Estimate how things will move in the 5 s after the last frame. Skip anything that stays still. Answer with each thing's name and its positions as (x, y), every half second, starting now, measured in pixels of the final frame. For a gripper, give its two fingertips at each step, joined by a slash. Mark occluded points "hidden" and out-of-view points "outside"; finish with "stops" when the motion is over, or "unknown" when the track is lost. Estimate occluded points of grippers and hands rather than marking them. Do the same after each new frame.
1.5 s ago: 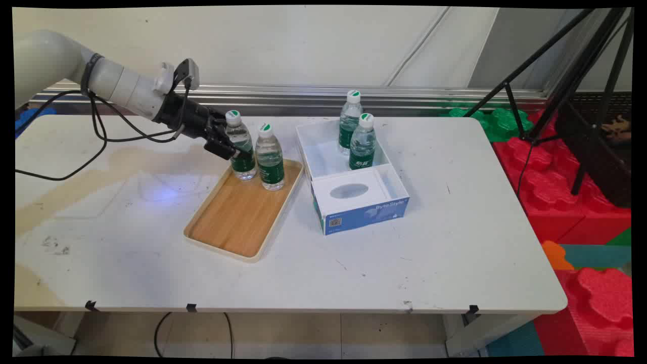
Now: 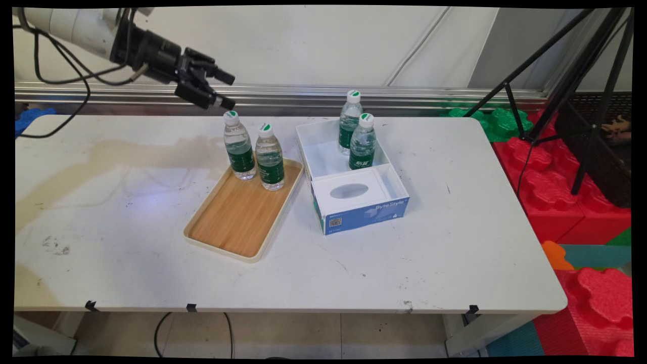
water bottle with green label: (362, 146) (362, 146) (362, 146) (362, 146) (362, 146) (362, 146) (362, 146) (363, 146) (364, 146) (363, 141) (359, 130)
black two-finger gripper: (234, 105)/(234, 81) (261, 95)/(261, 68) (295, 102)/(293, 75) (324, 119)/(320, 92) (343, 136)/(338, 110) (357, 148)/(351, 123) (364, 151)/(357, 128) (370, 155)/(363, 133) (375, 154)/(369, 139) (374, 148)/(369, 134) (371, 136)/(366, 122)

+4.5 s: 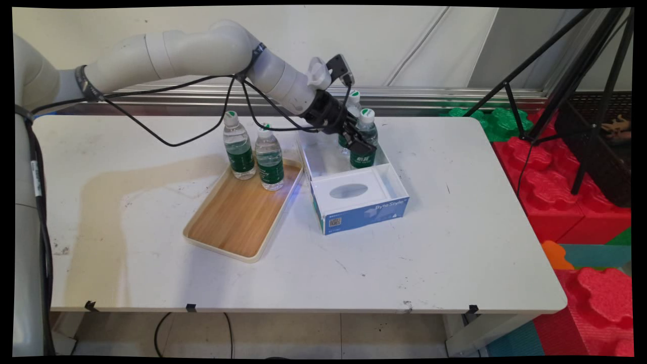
water bottle with green label: (363, 142) (359, 131) (351, 115) (335, 95) (307, 82) (266, 86) (248, 112) (233, 139) (237, 163) (244, 180) (249, 185)
black two-finger gripper: (374, 149)/(369, 134) (371, 137)/(366, 123) (361, 121)/(357, 106) (346, 101)/(343, 86) (319, 88)/(316, 72) (275, 95)/(274, 77) (256, 120)/(256, 102) (241, 147)/(241, 129) (245, 173)/(244, 154) (250, 189)/(250, 171) (255, 193)/(255, 176)

